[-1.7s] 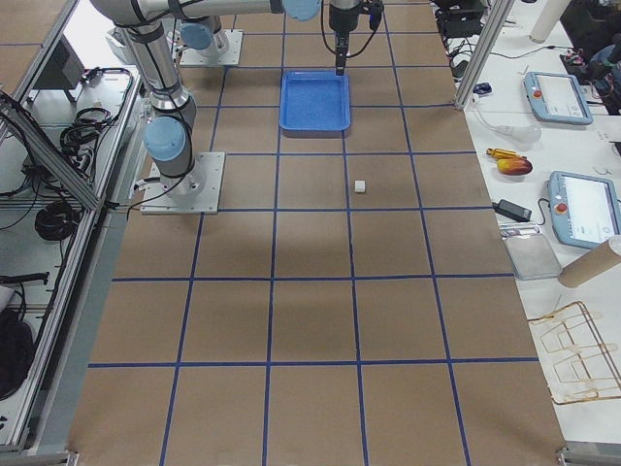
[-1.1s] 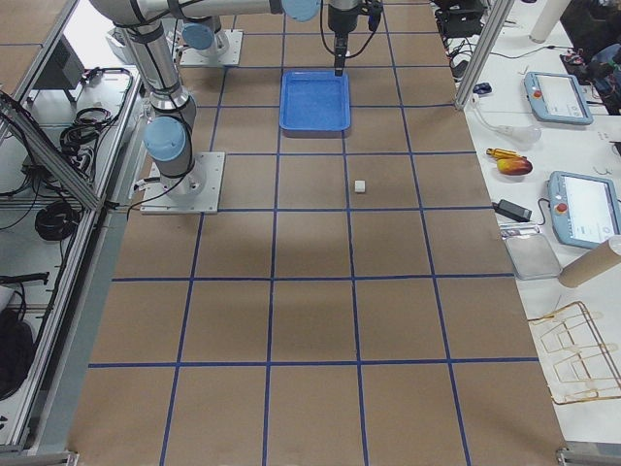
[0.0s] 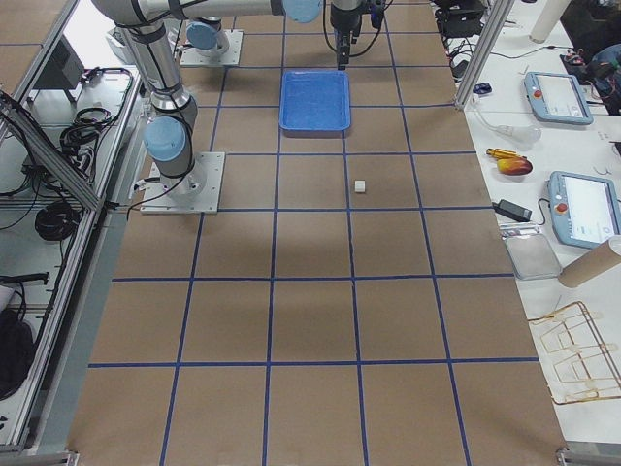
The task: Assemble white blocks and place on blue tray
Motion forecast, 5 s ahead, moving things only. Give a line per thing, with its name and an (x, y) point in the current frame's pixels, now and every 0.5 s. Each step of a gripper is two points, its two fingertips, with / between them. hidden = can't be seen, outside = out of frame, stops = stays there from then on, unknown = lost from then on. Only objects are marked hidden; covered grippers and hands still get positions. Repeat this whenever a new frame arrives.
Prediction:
white block: hidden hidden hidden (350, 50) (344, 59) (335, 72) (325, 86) (319, 95) (317, 99) (315, 103) hidden
robot's left gripper: (353, 32)/(353, 44) (347, 45)/(347, 56) (344, 51)/(344, 59) (346, 51)/(346, 55) (346, 50)/(346, 55) (333, 68)/(333, 73) (321, 84)/(322, 90) (318, 95)/(320, 101) (313, 100)/(315, 105) (315, 95)/(318, 107) (331, 68)/(334, 81)
robot's right gripper: (340, 47)/(341, 70) (338, 84)/(349, 107) (342, 127)/(361, 147) (345, 161)/(370, 173) (343, 176)/(369, 183) (342, 179)/(368, 183) (345, 184)/(371, 187) (345, 186)/(369, 189) (346, 185)/(367, 188) (351, 186)/(363, 187) (354, 171)/(364, 171)

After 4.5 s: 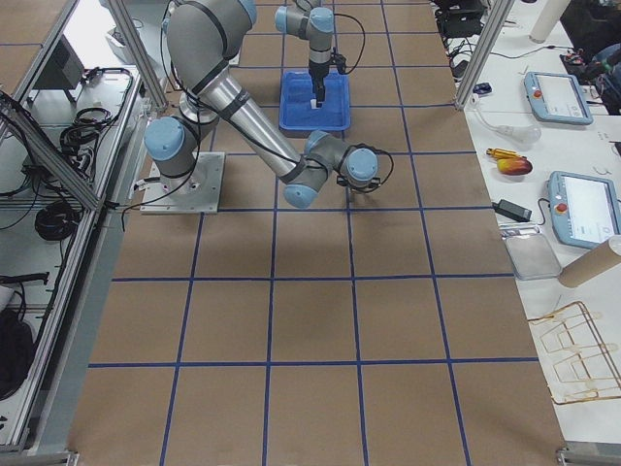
white block: hidden hidden hidden (340, 107) (332, 100) (324, 103) (321, 106) (319, 107) stops
robot's left gripper: (316, 94)/(319, 106) (332, 65)/(335, 78) (345, 22)/(345, 34) outside/(344, 1) outside outside stops
robot's right gripper: (351, 186)/(363, 186) (354, 169)/(364, 169) (347, 133)/(357, 132) (334, 106)/(344, 106) (326, 99)/(335, 99) (317, 105)/(326, 105) (315, 108)/(323, 108) stops

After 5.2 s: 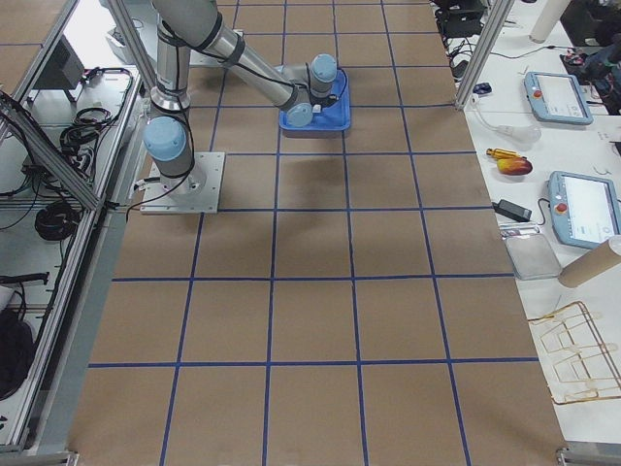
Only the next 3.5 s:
robot's right gripper: (311, 109)/(320, 109) (311, 109)/(320, 109) (308, 108)/(322, 109) (316, 102)/(331, 103) (322, 88)/(340, 92) (332, 68)/(352, 77) (340, 58)/(361, 71) (338, 53)/(355, 70)

